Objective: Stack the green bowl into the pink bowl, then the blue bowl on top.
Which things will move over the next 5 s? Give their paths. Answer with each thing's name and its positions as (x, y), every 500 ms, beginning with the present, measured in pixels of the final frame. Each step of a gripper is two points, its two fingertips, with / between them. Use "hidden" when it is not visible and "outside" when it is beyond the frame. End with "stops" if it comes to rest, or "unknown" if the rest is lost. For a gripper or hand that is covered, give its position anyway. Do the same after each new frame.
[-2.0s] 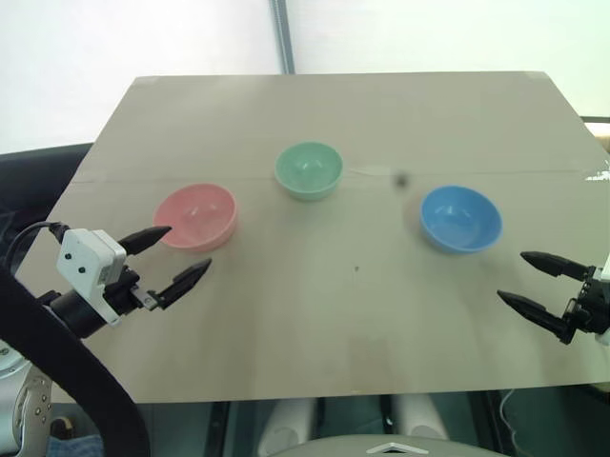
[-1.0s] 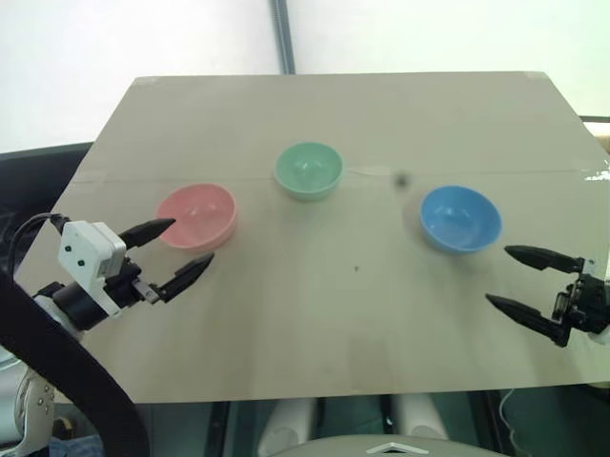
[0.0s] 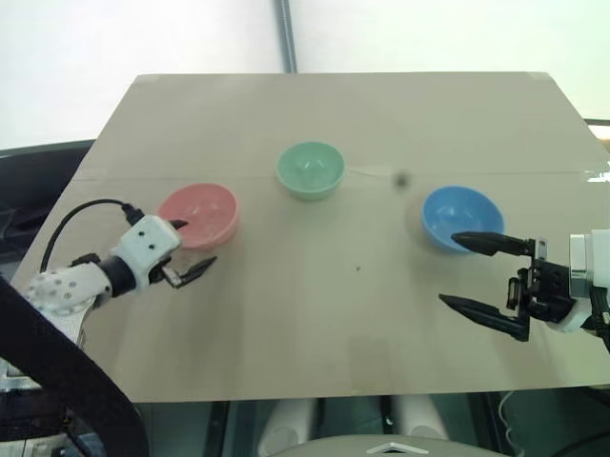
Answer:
pink bowl: (196, 217) (201, 211) (245, 214) (327, 233) (335, 248) stops
left gripper: (189, 223)/(217, 256) (219, 231)/(225, 237) (253, 240)/(258, 247) (325, 260)/(325, 274) (339, 253)/(325, 295) (312, 222)/(305, 269) (276, 181)/(282, 225) (280, 179)/(284, 221) (295, 182)/(297, 223) (304, 189)/(306, 216) (313, 199)/(315, 205)
right gripper: (451, 236)/(438, 295) (454, 235)/(438, 291) (456, 232)/(439, 287) (459, 226)/(439, 281) (459, 225)/(438, 280) (457, 224)/(438, 278) (457, 220)/(438, 274) (462, 213)/(442, 265) (476, 206)/(450, 253) (484, 202)/(456, 245) (485, 201)/(456, 245)

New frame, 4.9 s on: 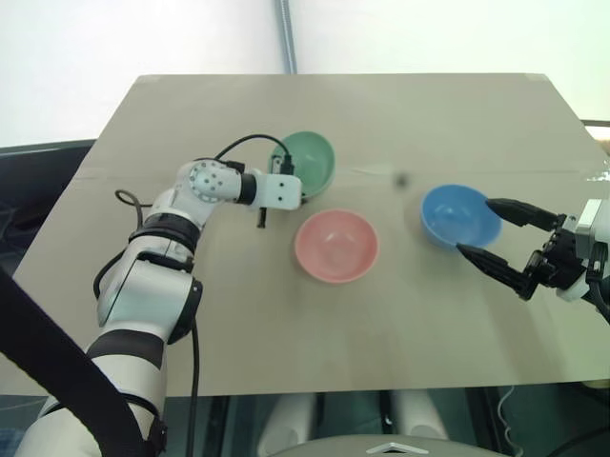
green bowl: (302, 166) (358, 171) (333, 216) (331, 234) (331, 242) stops
blue bowl: (460, 219) (456, 215) (456, 215) (456, 215) (456, 215) (458, 216) (468, 212) (447, 190) (378, 193) (332, 232) (328, 237)
left gripper: (306, 196)/(307, 201) (343, 211)/(345, 221) (315, 251)/(313, 258) (323, 202)/(314, 238) (275, 187)/(273, 225) (225, 199)/(231, 234) (220, 200)/(226, 238) (220, 195)/(227, 233) (229, 188)/(235, 225) (236, 185)/(241, 222) (229, 189)/(235, 225)
right gripper: (485, 201)/(456, 245) (485, 204)/(456, 248) (485, 203)/(455, 248) (484, 203)/(455, 248) (488, 209)/(460, 249) (472, 230)/(456, 269) (463, 239)/(455, 256) (438, 225)/(433, 229) (380, 234)/(374, 240) (348, 245)/(354, 272) (403, 232)/(406, 263)

